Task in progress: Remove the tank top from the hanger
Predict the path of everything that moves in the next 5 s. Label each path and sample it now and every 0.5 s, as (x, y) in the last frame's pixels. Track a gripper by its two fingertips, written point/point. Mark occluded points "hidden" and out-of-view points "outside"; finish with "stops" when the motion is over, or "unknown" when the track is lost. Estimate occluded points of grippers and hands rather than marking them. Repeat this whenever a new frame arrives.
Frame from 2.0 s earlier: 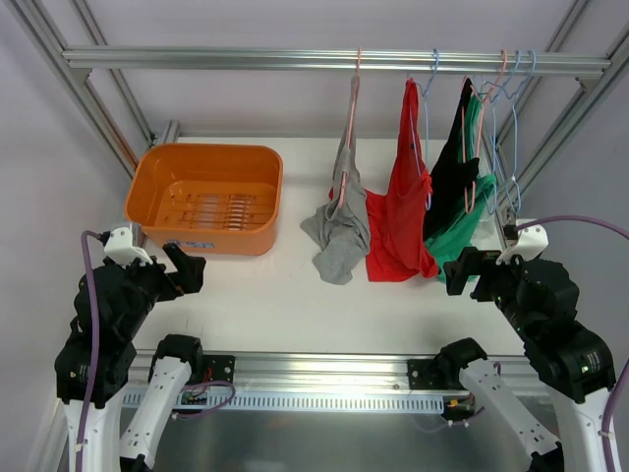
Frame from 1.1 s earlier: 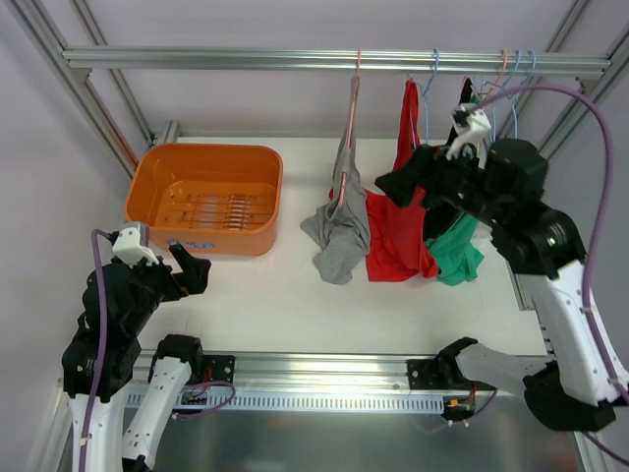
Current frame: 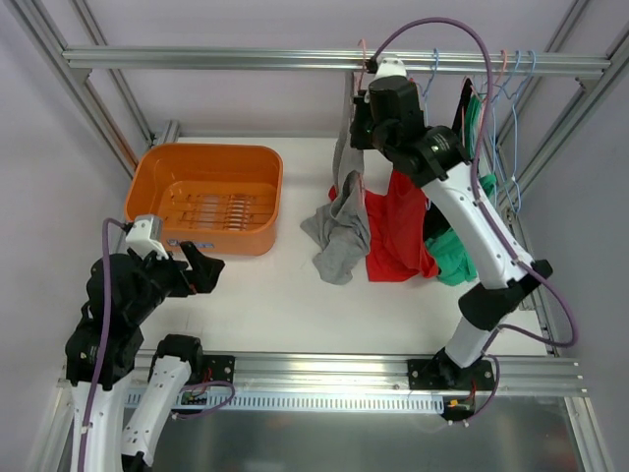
gray tank top: (340, 213) (355, 219) (374, 260) (376, 260) (372, 259) (367, 282) (364, 317) (354, 320) stops
pink wire hanger: (359, 123) (396, 171) (428, 243) (429, 250) (425, 269) (432, 264) (393, 160) (395, 209) (364, 124) (348, 123) (346, 126)
robot's left gripper: (187, 261)/(222, 260) (243, 194)/(270, 205) (355, 194)/(378, 214) (392, 193)/(393, 194) (343, 176)/(344, 176) (324, 195)/(325, 195) (318, 304)/(318, 304) (258, 256)/(294, 265) (246, 264)/(277, 278) (254, 267)/(285, 282) (263, 269)/(295, 285)
robot's right gripper: (353, 128)/(354, 128) (385, 190)/(385, 190) (425, 265)/(425, 264) (424, 273)/(424, 273) (425, 286)/(425, 286) (436, 302)/(436, 302) (385, 199)/(385, 199) (389, 231)/(389, 231) (353, 122)/(353, 122) (340, 131)/(340, 131) (336, 134)/(340, 135)

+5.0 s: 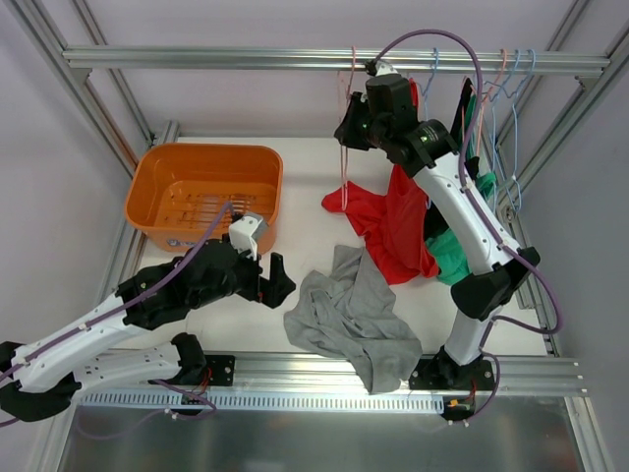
gray tank top: (354, 321) (354, 321) (354, 321) (353, 322) (277, 232) (192, 143) (204, 173) (223, 207) stops
blue wire hanger: (423, 126) (423, 126) (423, 126) (423, 126) (423, 126) (423, 126) (423, 126) (423, 126) (423, 126) (428, 124) (443, 152)
robot's left gripper: (263, 269)/(295, 285) (286, 268)/(317, 286) (331, 287)/(360, 307) (347, 308)/(348, 309) (262, 205)/(264, 205) (172, 102)/(174, 101) (194, 143)/(196, 142) (184, 165)/(221, 153) (205, 240)/(238, 242) (211, 243)/(242, 250) (222, 213)/(249, 226)
robot's right gripper: (337, 133)/(339, 134) (339, 156)/(375, 158) (417, 252)/(449, 241) (428, 278)/(455, 260) (430, 274)/(459, 256) (413, 260)/(443, 245) (416, 264)/(447, 249) (418, 213)/(458, 206) (418, 145)/(431, 144) (423, 138)/(423, 138) (435, 165)/(435, 165)

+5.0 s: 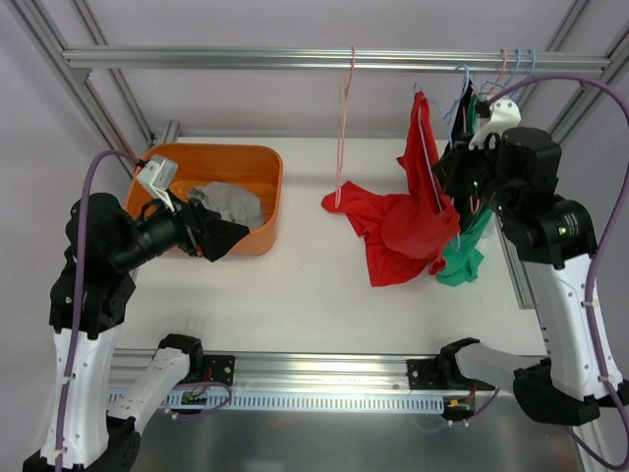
red tank top: (403, 210) (421, 240) (437, 285) (430, 277) (401, 272) (395, 279) (376, 292) (371, 293) stops
black tank top: (454, 173) (459, 177) (460, 190) (460, 195) (449, 209) (445, 213) stops
green tank top: (464, 216) (479, 209) (485, 218) (486, 220) (481, 224) stops
pink wire hanger: (344, 128) (351, 128) (348, 128) (346, 128) (352, 128) (343, 128) (351, 128) (346, 128) (349, 128) (343, 125) (323, 120)
blue wire hanger: (443, 152) (468, 226) (496, 278) (487, 271) (448, 290) (473, 243) (509, 175) (444, 200) (393, 117) (369, 124) (359, 124)
robot's left gripper: (222, 213)/(249, 226) (340, 210)/(360, 244) (419, 181)/(438, 208) (414, 184)/(418, 188) (329, 161)/(331, 161) (336, 277)/(337, 278) (299, 289)/(300, 289) (268, 267)/(303, 278) (267, 274)/(298, 289) (268, 282)/(299, 298) (298, 272)/(331, 287)
robot's right gripper: (435, 165)/(435, 165) (455, 255)/(455, 255) (487, 318)/(487, 318) (477, 310)/(477, 310) (453, 330)/(453, 330) (459, 290)/(459, 290) (483, 220)/(483, 220) (425, 217)/(425, 217) (381, 122)/(381, 122) (358, 140)/(358, 140) (394, 178)/(433, 179)

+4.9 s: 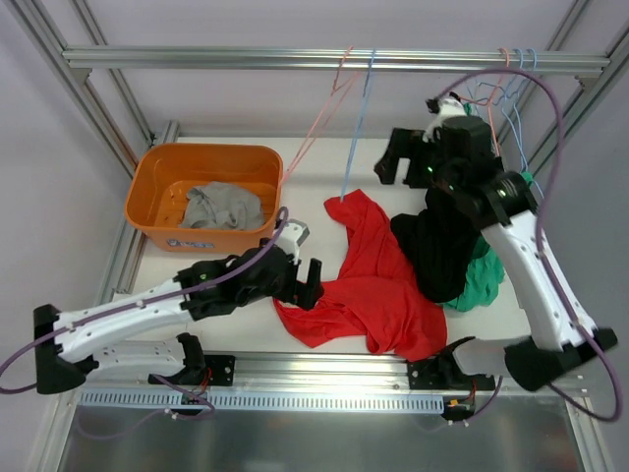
red tank top: (371, 293) (371, 293) (371, 289) (309, 291) (237, 191) (204, 177) (216, 197) stops
black tank top: (445, 213) (445, 213) (445, 213) (442, 214) (442, 214) (442, 214) (442, 214) (442, 214) (440, 214) (433, 214) (432, 216)
pink wire hanger: (318, 120) (352, 123) (335, 123) (347, 126) (350, 126) (342, 126) (348, 126) (334, 126) (349, 126) (344, 126) (341, 126)
pink wire hanger: (484, 136) (484, 136) (484, 136) (484, 136) (484, 136) (484, 136) (484, 136) (483, 136) (479, 135) (460, 134) (457, 137)
robot's left gripper: (290, 274)/(323, 290) (359, 270)/(388, 290) (381, 283)/(382, 284) (310, 258)/(311, 258) (217, 128)/(219, 128) (191, 125)/(192, 125) (175, 174)/(213, 157) (219, 263)/(247, 270) (224, 267)/(250, 278) (224, 267)/(250, 279) (225, 242)/(249, 260)
robot's right gripper: (378, 167)/(415, 168) (459, 245)/(502, 243) (444, 272)/(482, 260) (451, 271)/(490, 258) (447, 262)/(486, 249) (437, 259)/(472, 245) (430, 216)/(472, 210) (459, 145)/(502, 142) (475, 135)/(490, 134) (467, 134)/(467, 134) (470, 128)/(470, 128)

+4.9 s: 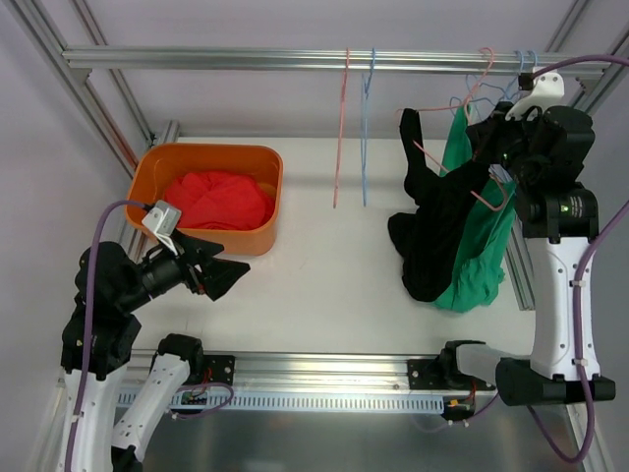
black tank top: (432, 216) (428, 212) (424, 207) (423, 199) (424, 200) (440, 247) (448, 292) (442, 291) (422, 284) (409, 295) (397, 310)
green tank top: (473, 224) (471, 224) (469, 224) (466, 224) (466, 224) (470, 215) (473, 208) (471, 210) (467, 216) (465, 221) (463, 224)
pink wire hanger: (458, 138) (451, 133) (444, 133) (442, 118) (451, 131) (485, 214) (515, 298) (504, 292) (474, 306) (464, 237) (480, 141)
robot's left gripper: (224, 245)/(249, 262) (230, 238)/(253, 255) (236, 235)/(257, 251) (239, 236)/(259, 252) (244, 237)/(263, 252) (330, 210)/(353, 243) (438, 184)/(460, 207) (446, 200)/(447, 200) (359, 168)/(360, 168) (325, 243)/(326, 244) (337, 297)/(338, 298)
robot's right gripper: (470, 128)/(470, 128) (457, 122)/(457, 122) (460, 129)/(460, 129) (449, 111)/(449, 111) (461, 122)/(461, 122) (498, 227)/(498, 227) (537, 314)/(537, 314) (523, 298)/(523, 298) (489, 312)/(489, 312) (491, 285)/(491, 285) (530, 188)/(530, 188)

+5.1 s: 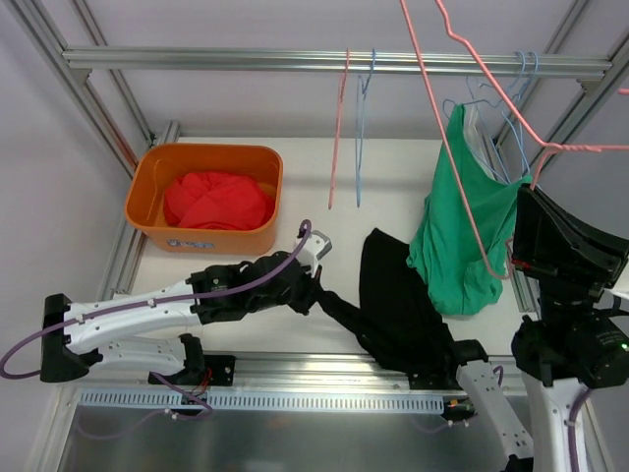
black tank top: (393, 314) (387, 317) (387, 317) (387, 317) (387, 317) (387, 317) (379, 318) (304, 292) (230, 174) (222, 185) (218, 198)
pink wire hanger: (486, 113) (479, 223) (423, 149) (413, 120) (408, 124) (390, 118) (396, 128) stops
robot's left gripper: (323, 292)/(324, 292) (272, 263)/(308, 275) (265, 266)/(299, 280) (271, 278)/(304, 294) (299, 279)/(331, 297) (378, 292)/(406, 313) (401, 311)/(402, 312) (314, 256)/(315, 256) (201, 82)/(202, 82) (172, 78)/(173, 77) (188, 178)/(223, 161)
robot's right gripper: (529, 183)/(529, 183) (496, 222)/(496, 222) (428, 139)/(428, 139) (420, 103)/(420, 103) (404, 135)/(421, 133) (486, 218)/(533, 222) (485, 263)/(531, 255) (478, 264)/(521, 257) (475, 254)/(519, 247) (452, 248)/(493, 239) (444, 235)/(486, 229)

